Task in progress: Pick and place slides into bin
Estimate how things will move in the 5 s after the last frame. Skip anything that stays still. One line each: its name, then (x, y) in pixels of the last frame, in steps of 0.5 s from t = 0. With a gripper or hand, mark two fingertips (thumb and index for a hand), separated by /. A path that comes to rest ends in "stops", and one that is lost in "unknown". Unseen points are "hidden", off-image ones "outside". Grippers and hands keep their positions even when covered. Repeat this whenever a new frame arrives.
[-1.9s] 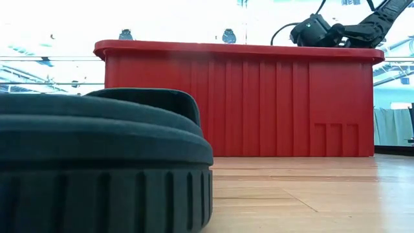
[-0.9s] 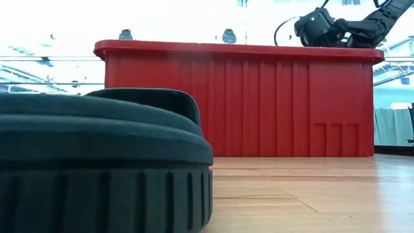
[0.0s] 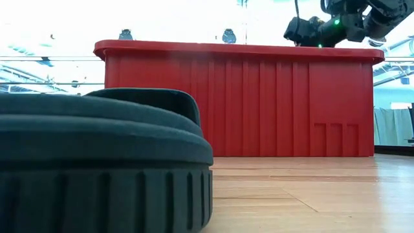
robot's right gripper: (287, 66)/(291, 58) (267, 39)/(272, 38) (282, 80)/(285, 81) (297, 113)/(300, 113) (309, 126)/(311, 127) (310, 135)/(311, 134) (310, 120)/(312, 120) (291, 99)/(292, 98) (282, 109)/(280, 106) (287, 114)/(284, 109) (287, 119)/(286, 117)

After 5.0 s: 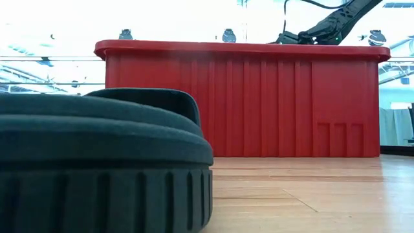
robot's right gripper: (287, 119)/(286, 117) (290, 106)/(290, 105) (295, 108)/(295, 108) (296, 112)/(296, 112) (297, 115)/(295, 109) (295, 105)/(293, 97) (296, 107)/(294, 100) (303, 114)/(299, 108) (309, 119)/(305, 113) (309, 112)/(305, 106) (302, 105)/(300, 99)

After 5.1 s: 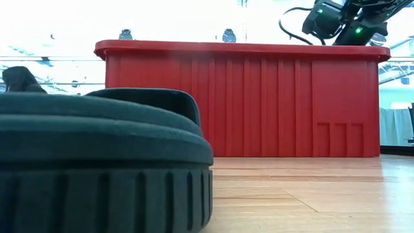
black slide sandal: (91, 165) (91, 165) (91, 165) (91, 165) (91, 165) (91, 165) (91, 165) (91, 165) (96, 165) (116, 161) (139, 155)
robot's left gripper: outside outside outside outside (153, 1)/outside outside outside (84, 88)/(76, 70) (121, 110)/(114, 93) (122, 126)/(115, 109) (114, 131)/(107, 110)
robot's right gripper: (304, 108)/(301, 102) (306, 111)/(302, 105) (304, 101)/(301, 96) (284, 68)/(284, 64) (275, 35)/(277, 34) (284, 17)/(284, 19) (293, 8)/(288, 12) (297, 1)/(290, 7) (298, 4)/(290, 9) (299, 8)/(291, 14) (299, 11)/(292, 16)

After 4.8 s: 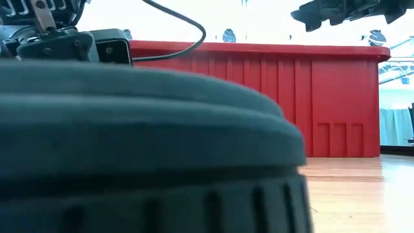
black slide sandal: (136, 155) (144, 155) (194, 170) (191, 155) (199, 154) (213, 155) (235, 160) (258, 165) (266, 152) (235, 73) (213, 1)
robot's left gripper: (113, 132)/(106, 112) (113, 130)/(106, 109) (104, 121)/(103, 119) (110, 126)/(107, 117) (112, 127)/(105, 104) (102, 126)/(93, 101) (120, 125)/(113, 96) (145, 131)/(137, 107) (142, 117)/(142, 117) (133, 15)/(133, 15) outside

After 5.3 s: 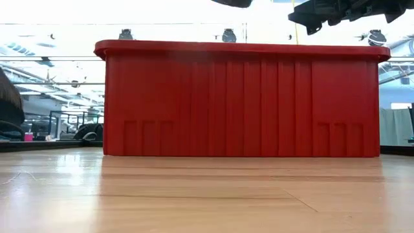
black slide sandal: (228, 0) (210, 10) (220, 23) (234, 41) hidden hidden hidden hidden hidden hidden hidden
robot's left gripper: outside outside (210, 8)/(210, 8) (228, 37)/(228, 37) (236, 68)/(236, 68) (238, 90)/(238, 90) (237, 96)/(237, 96) (240, 96)/(238, 98) (235, 65)/(235, 65) (204, 1)/(204, 1) outside
robot's right gripper: (295, 11)/(289, 17) (292, 12)/(286, 16) (280, 14)/(278, 15) (279, 19)/(278, 20) (279, 30)/(279, 28) (279, 32)/(280, 31) (279, 32)/(280, 31) (279, 32)/(280, 31) (282, 32)/(282, 32) (301, 8)/(301, 8) outside

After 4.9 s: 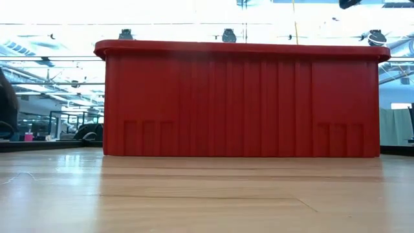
hand on the left: outside outside outside (29, 89)/(30, 93) outside outside (2, 97)/(1, 101) (32, 110)/(30, 113) outside outside outside
hand on the right: outside outside (17, 129)/(18, 135) (39, 131)/(39, 135) (49, 130)/(49, 134) (43, 126)/(43, 131) (41, 126)/(41, 131) (57, 134)/(60, 137) outside outside outside

